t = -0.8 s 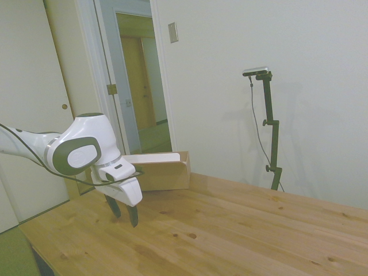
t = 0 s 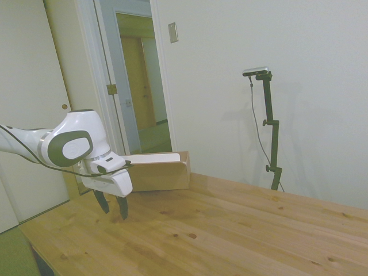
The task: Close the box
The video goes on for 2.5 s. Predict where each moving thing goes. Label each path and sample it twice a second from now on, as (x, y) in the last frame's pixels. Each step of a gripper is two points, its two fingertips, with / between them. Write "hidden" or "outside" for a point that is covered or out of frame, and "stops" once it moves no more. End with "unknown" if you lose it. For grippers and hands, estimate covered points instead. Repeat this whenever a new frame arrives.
brown cardboard box: (141, 171) (141, 171) (140, 166) (141, 164) (144, 166) (146, 169)
gripper: (125, 216)/(109, 211) (133, 183)/(117, 179) (143, 159)/(127, 158) (150, 138)/(134, 140) (159, 128)/(143, 131) (156, 147)/(140, 148)

